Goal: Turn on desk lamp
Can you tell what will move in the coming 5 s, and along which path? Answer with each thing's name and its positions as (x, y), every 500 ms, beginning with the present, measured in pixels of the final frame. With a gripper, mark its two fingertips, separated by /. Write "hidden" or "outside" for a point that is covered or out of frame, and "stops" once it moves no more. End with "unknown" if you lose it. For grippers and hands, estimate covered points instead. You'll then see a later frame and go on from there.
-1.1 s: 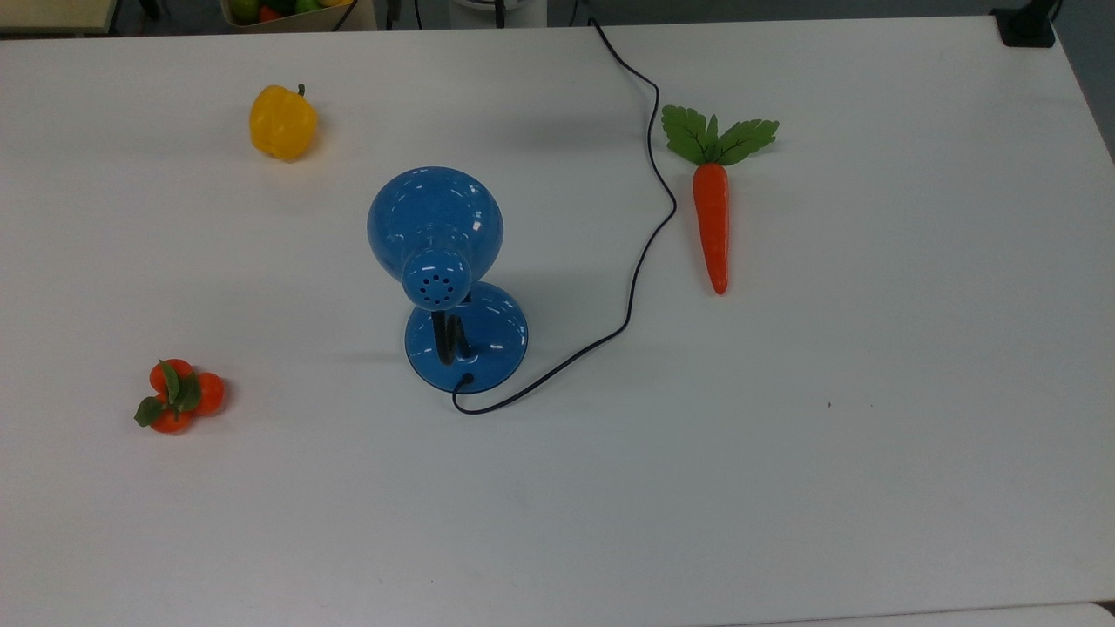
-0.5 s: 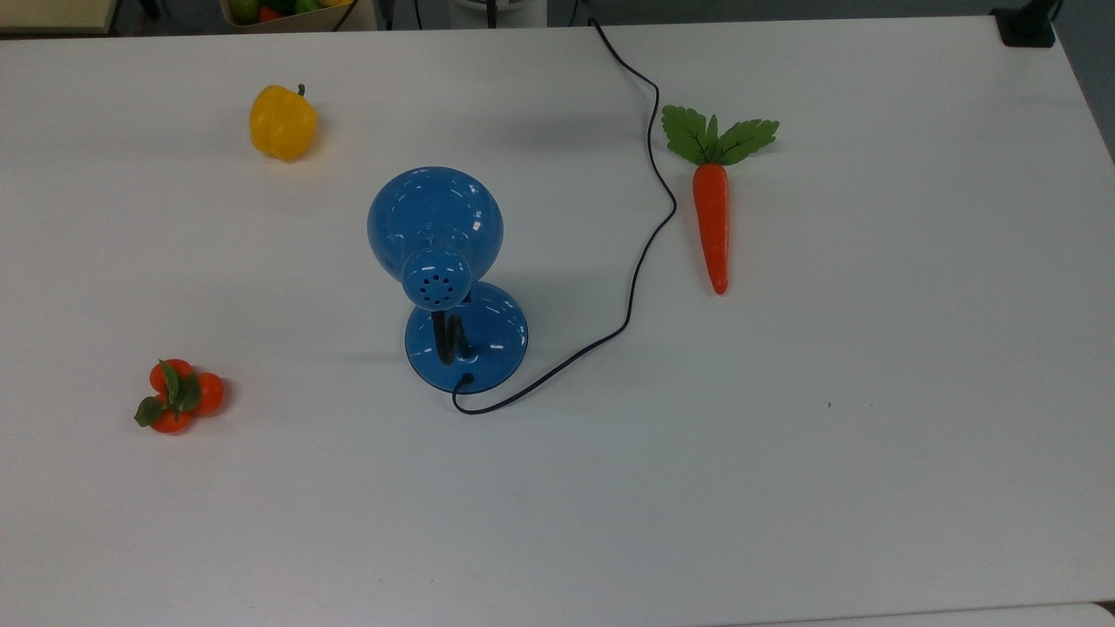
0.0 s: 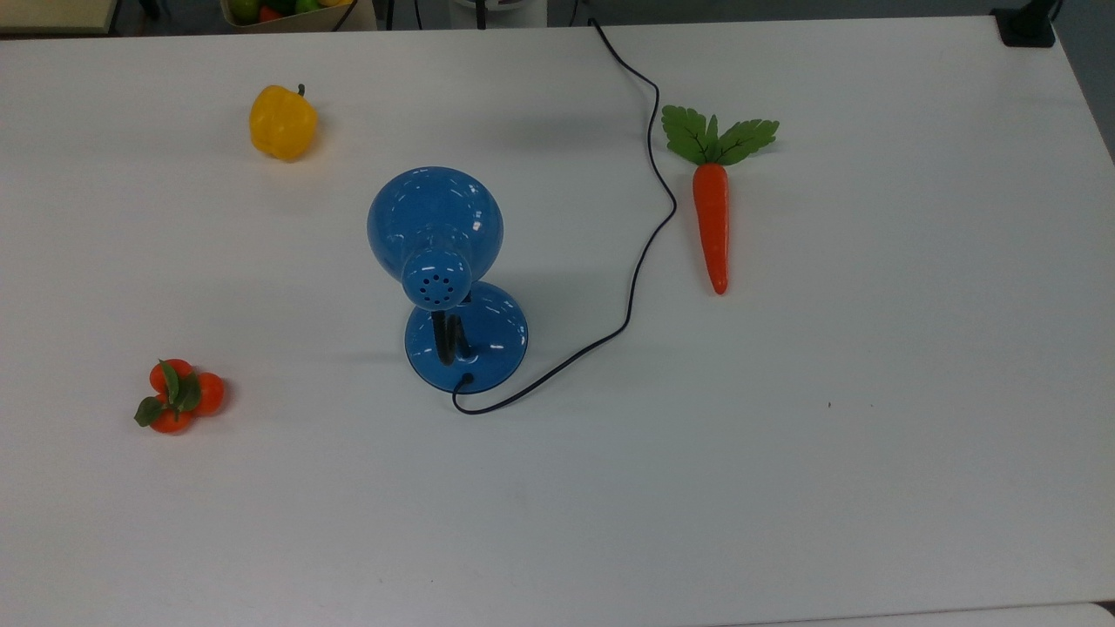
robot gripper: (479, 28)/(484, 28) (440, 33)/(446, 33) (435, 58)/(443, 58) (442, 91)/(450, 91) (467, 152)/(473, 152) (471, 220)/(478, 220) (464, 256)/(471, 256) (455, 276)/(462, 276) (452, 290)/(459, 290) (458, 295)/(465, 295) (463, 297)/(470, 297)

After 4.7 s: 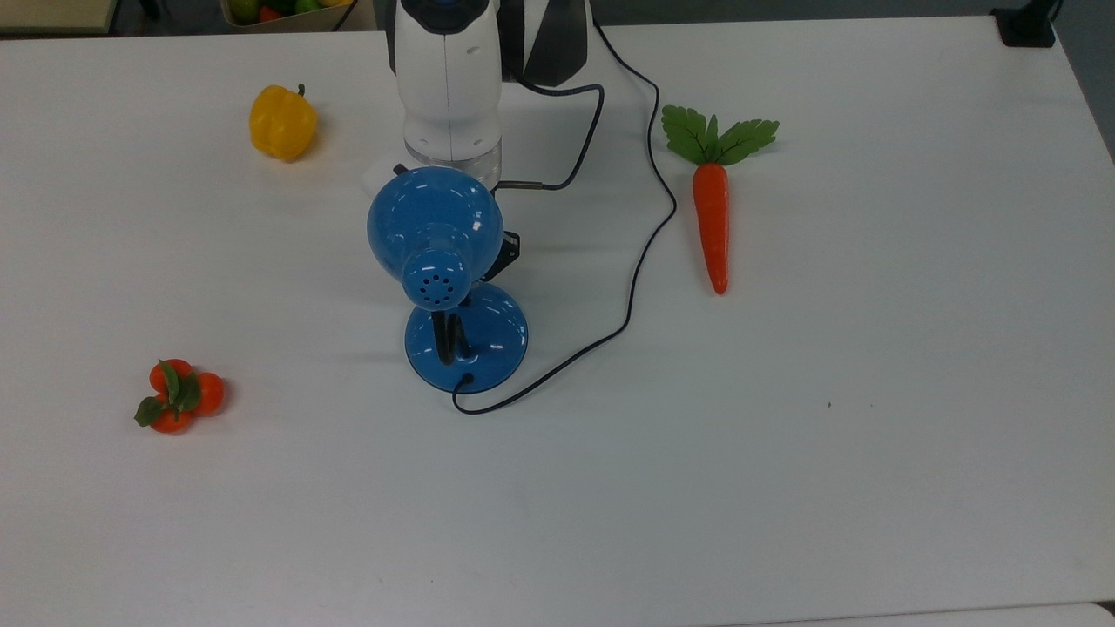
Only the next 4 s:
robot gripper: (462, 296)/(469, 296) (463, 298)/(470, 298) (463, 302)/(470, 302) (463, 305)/(470, 305) (463, 303)/(470, 303) (457, 264)/(464, 264) (438, 171)/(446, 171) (413, 75)/(423, 75) (430, 42)/(437, 42)

